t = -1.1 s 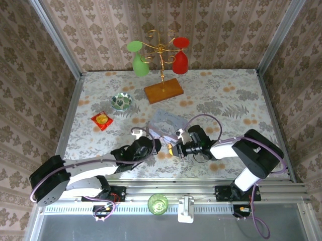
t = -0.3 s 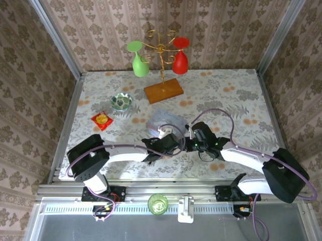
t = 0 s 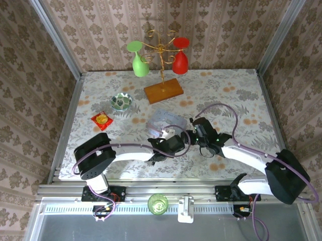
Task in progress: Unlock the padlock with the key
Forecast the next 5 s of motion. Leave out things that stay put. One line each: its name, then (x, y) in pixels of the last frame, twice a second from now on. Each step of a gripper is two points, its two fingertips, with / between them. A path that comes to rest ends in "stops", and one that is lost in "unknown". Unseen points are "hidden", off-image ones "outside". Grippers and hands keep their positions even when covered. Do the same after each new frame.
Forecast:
robot's left gripper: (164, 144)/(170, 146) (157, 145)/(162, 147) (147, 143)/(155, 145) (147, 150)/(157, 150) (150, 147)/(161, 147) (141, 150)/(150, 150) (145, 147)/(153, 147) (149, 141)/(155, 142) (163, 139)/(168, 140) (165, 143)/(174, 145) (144, 130)/(160, 132)
robot's right gripper: (182, 135)/(189, 135) (182, 133)/(187, 133) (181, 132)/(187, 133) (181, 132)/(186, 132) (181, 132)/(185, 132) (181, 131)/(185, 132) (180, 131)/(184, 131) (180, 131)/(184, 131) (180, 132)/(183, 132) (186, 127)/(191, 128) (196, 116)/(213, 118)

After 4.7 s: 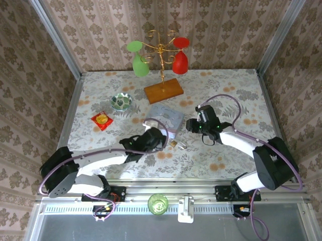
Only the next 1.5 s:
robot's left gripper: (155, 137)/(164, 138) (117, 115)/(136, 115) (90, 127)/(108, 126) (96, 117)/(113, 117)
robot's right gripper: (188, 124)/(194, 124) (211, 111)/(229, 113) (221, 114)/(239, 116) (217, 112)/(235, 114)

